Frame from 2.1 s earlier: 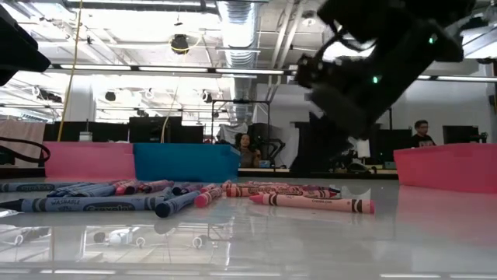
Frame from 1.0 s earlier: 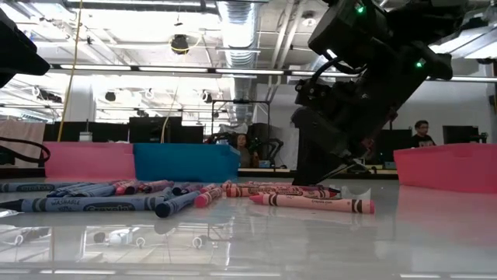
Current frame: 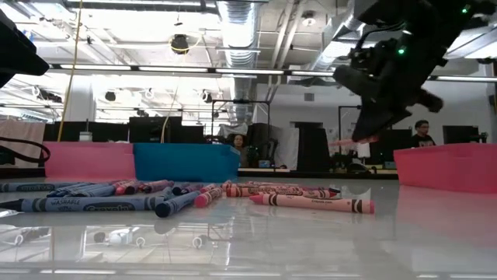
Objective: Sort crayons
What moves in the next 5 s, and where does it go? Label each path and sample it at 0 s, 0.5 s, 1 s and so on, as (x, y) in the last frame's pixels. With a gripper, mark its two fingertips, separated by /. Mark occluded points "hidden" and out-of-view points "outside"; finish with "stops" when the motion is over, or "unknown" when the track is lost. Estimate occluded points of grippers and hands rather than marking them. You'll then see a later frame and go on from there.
red crayon: (353, 142) (386, 141) (418, 141) hidden hidden hidden hidden hidden hidden hidden hidden
robot's left gripper: (42, 66)/(11, 41) (43, 66)/(11, 41) (44, 66)/(13, 42) (44, 66)/(13, 42) (44, 66)/(13, 42) (44, 66)/(12, 42) (44, 66)/(13, 42) (44, 66)/(13, 42) (44, 66)/(13, 42) (44, 73)/(14, 51) (44, 75)/(14, 53)
robot's right gripper: (358, 139)/(358, 139) (401, 132)/(401, 132) (428, 131)/(428, 131) (444, 147)/(445, 146) (447, 153)/(447, 153) (446, 154)/(448, 152) (449, 155)/(453, 151) (414, 116)/(418, 114) (313, 81)/(316, 82) (315, 113)/(314, 112) (317, 172)/(316, 170)

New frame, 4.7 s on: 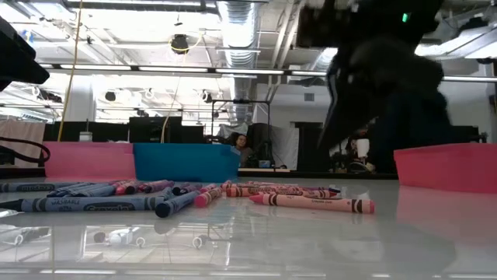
dark blue crayon: (317, 190) (317, 190) (318, 190) (319, 191) (287, 154) (234, 108) (206, 113) (194, 133) hidden hidden hidden
robot's left gripper: (44, 74)/(14, 52) (44, 75)/(14, 53) (44, 76)/(14, 54) (46, 76)/(18, 54) (45, 64)/(14, 38) (46, 66)/(15, 41) (47, 69)/(16, 47) (40, 78)/(8, 56) (40, 79)/(8, 57) (40, 78)/(8, 57) (33, 81)/outside
robot's right gripper: (321, 154)/(320, 151) (314, 176)/(313, 174) (325, 203)/(324, 201) (327, 206)/(327, 206) (305, 148)/(305, 148) (237, 111)/(237, 111) (212, 115)/(212, 115) (200, 138)/(200, 138) (200, 159)/(200, 159) (203, 163)/(204, 163) (199, 144)/(203, 144)

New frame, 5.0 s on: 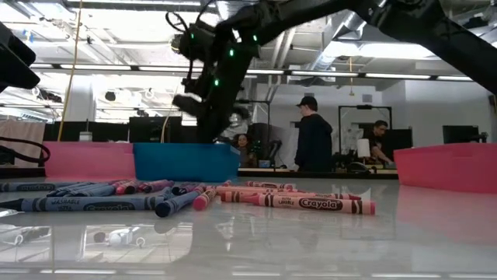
blue crayon: (42, 187) (42, 187) (42, 187) (43, 187) (44, 187) (49, 183) (59, 173) (75, 53) (66, 22) hidden hidden
robot's left gripper: (33, 81)/outside (38, 154)/(21, 145) (45, 159)/(31, 157) (59, 148)/(49, 151) (35, 182)/(21, 187) (22, 199)/(16, 201) (46, 177)/(45, 177) (71, 54)/(71, 53) (64, 15)/(63, 13) outside outside
robot's right gripper: (199, 144)/(203, 144) (233, 16)/(236, 18) outside outside (287, 10)/(288, 12) (274, 4)/(276, 6) outside outside outside outside/(141, 1) outside

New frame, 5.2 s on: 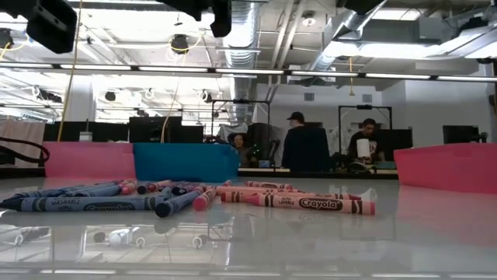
blue crayon: hidden hidden hidden hidden (92, 2) (96, 6) (96, 4) hidden hidden (151, 60) (161, 64)
robot's left gripper: outside outside outside outside outside (108, 6)/(105, 2) (98, 6)/(94, 1) (92, 8)/outside (97, 86)/(66, 57) (44, 121)/outside (46, 119)/outside
robot's right gripper: outside outside outside outside outside outside outside outside outside (165, 55)/(165, 55) (168, 56)/(168, 56)

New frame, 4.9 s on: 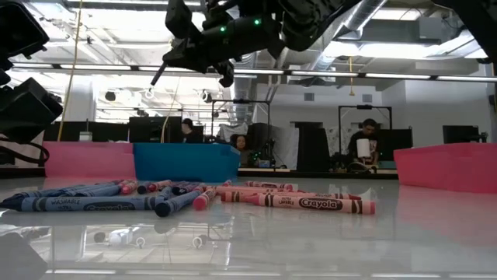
blue crayon: (162, 68) (152, 58) (128, 98) (132, 117) hidden hidden hidden hidden hidden hidden hidden
robot's left gripper: (45, 119)/outside (46, 117)/outside (23, 120)/outside (25, 124)/outside (25, 126)/outside (25, 126)/outside (54, 119)/(14, 90) (119, 121)/(114, 107) (97, 154)/(110, 144) (95, 190)/(112, 185) (92, 193)/(100, 192)
robot's right gripper: (168, 60)/(168, 60) (146, 54)/(146, 54) (129, 94)/(129, 94) (135, 119)/(135, 119) (136, 139)/(138, 140) (136, 132)/(141, 133) outside/(199, 2) outside outside outside outside

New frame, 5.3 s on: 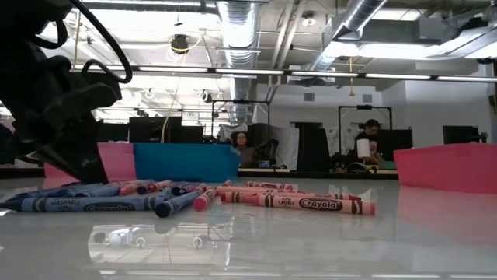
blue crayon: (93, 189) (109, 110) (120, 58) hidden hidden hidden hidden hidden hidden hidden (189, 87)
robot's left gripper: (90, 195)/(92, 194) (107, 144)/(107, 144) (117, 29)/(117, 28) outside outside outside outside outside outside (126, 82)/(115, 65) (123, 92)/(113, 75)
robot's right gripper: outside outside outside outside outside outside outside outside outside outside (191, 83)/(191, 83)

